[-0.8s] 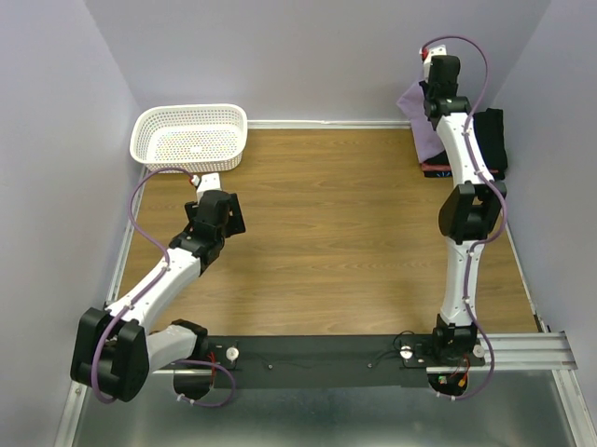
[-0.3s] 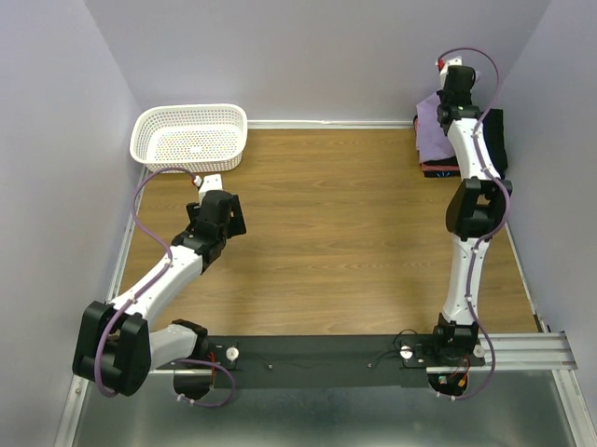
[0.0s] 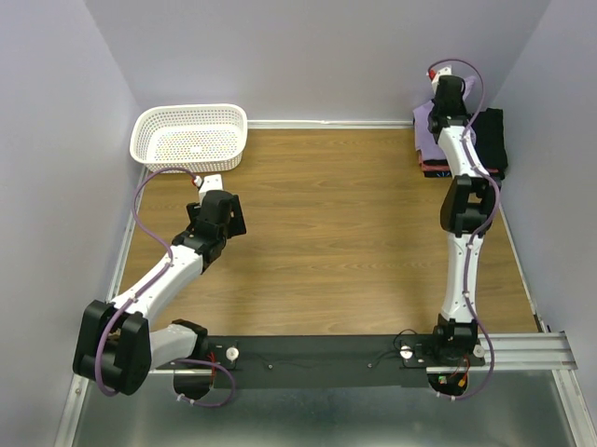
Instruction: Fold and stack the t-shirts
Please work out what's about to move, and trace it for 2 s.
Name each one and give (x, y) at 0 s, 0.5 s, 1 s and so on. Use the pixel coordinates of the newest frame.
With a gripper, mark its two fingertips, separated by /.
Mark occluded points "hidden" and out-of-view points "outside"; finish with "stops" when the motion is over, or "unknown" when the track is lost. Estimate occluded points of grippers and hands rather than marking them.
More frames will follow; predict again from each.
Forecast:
purple t-shirt: (445, 126) (455, 129) stops
robot's left gripper: (210, 225)/(236, 220) (210, 225)/(236, 220) (208, 220)/(235, 214) (192, 204)/(220, 196) (139, 217)/(170, 201)
robot's right gripper: (464, 113)/(464, 113) (467, 111)/(487, 104) (481, 114)/(507, 107) (508, 95)/(549, 109) (481, 180)/(518, 195)

